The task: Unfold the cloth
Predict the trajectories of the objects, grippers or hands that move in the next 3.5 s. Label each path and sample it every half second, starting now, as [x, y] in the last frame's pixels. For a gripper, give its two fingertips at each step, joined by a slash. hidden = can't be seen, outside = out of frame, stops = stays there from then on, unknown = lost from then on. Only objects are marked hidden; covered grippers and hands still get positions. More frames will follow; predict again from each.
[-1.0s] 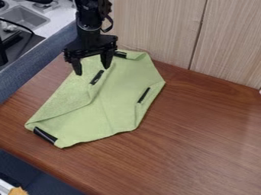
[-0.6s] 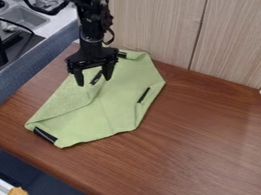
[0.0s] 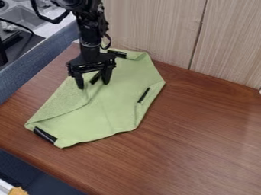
green cloth: [99, 98] [98, 97] [97, 97] [96, 95] [90, 90] [80, 98] stops
black robot gripper: [82, 89]/[106, 85] [88, 88]/[101, 85] [87, 80]/[93, 79] [71, 68]/[77, 67] [38, 76]/[44, 74] [19, 85]/[27, 83] [18, 83]/[35, 78] [17, 81]/[43, 73]

